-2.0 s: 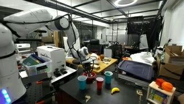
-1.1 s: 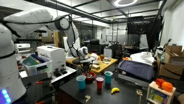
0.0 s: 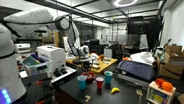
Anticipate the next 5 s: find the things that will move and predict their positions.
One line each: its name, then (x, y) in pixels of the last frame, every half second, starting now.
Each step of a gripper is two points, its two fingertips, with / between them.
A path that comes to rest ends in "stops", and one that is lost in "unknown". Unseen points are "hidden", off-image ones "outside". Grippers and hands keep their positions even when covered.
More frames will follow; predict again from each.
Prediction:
gripper: (87, 75)/(86, 75) (86, 75)/(86, 75) (86, 75)/(85, 75) (88, 73)/(87, 73) (89, 73)/(89, 73) (91, 74)/(90, 74) (88, 73)/(87, 74) (85, 73)/(84, 73) (85, 73)/(84, 73) (86, 72)/(85, 72) (87, 72)/(87, 73)

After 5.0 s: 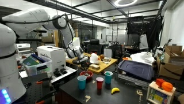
red bowl: (86, 75) (86, 75) (86, 75) (86, 76) (86, 76) (85, 76) (85, 76) (84, 76) (83, 76) (82, 76) (82, 76)
gripper: (87, 72)/(87, 73) (88, 73)/(88, 74) (89, 74)/(89, 74) (90, 75)/(89, 75) (90, 75)/(89, 76) (88, 75)/(87, 75) (87, 75)/(86, 75) (90, 73)/(89, 74) (90, 73)/(90, 74) (88, 74)/(88, 75) (86, 75)/(85, 75)

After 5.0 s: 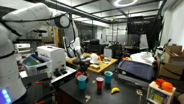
metal fork: (83, 75) (82, 74) (82, 73) (85, 74) (88, 74) (90, 76) (90, 78) (91, 79) (94, 79) stops
gripper: (86, 75)/(85, 75) (83, 75)/(83, 75) (82, 72)/(81, 72) (87, 70)/(87, 70) (92, 73)/(91, 73) (91, 76)/(90, 76) (89, 77)/(89, 77) (91, 76)/(91, 76) (95, 78)/(92, 78) (93, 74)/(88, 74) (89, 71)/(83, 71)

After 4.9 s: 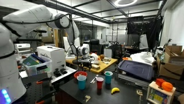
red bowl: (80, 76) (80, 76) (80, 76) (80, 76) (80, 76) (80, 76) (80, 76) (81, 76) (82, 76) (84, 77) (85, 77)
gripper: (89, 71)/(83, 71) (84, 74)/(78, 72) (81, 77)/(75, 75) (79, 75)/(74, 73) (80, 75)/(76, 73) (80, 76)/(79, 75) (83, 76)/(83, 76) (85, 77)/(85, 77) (86, 77)/(86, 77) (89, 77)/(89, 77) (91, 76)/(91, 76)

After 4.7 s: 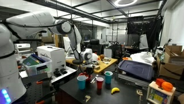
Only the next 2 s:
gripper: (90, 77)/(90, 77) (91, 76)/(91, 76) (89, 69)/(89, 69) (89, 62)/(89, 62) (90, 57)/(90, 57)

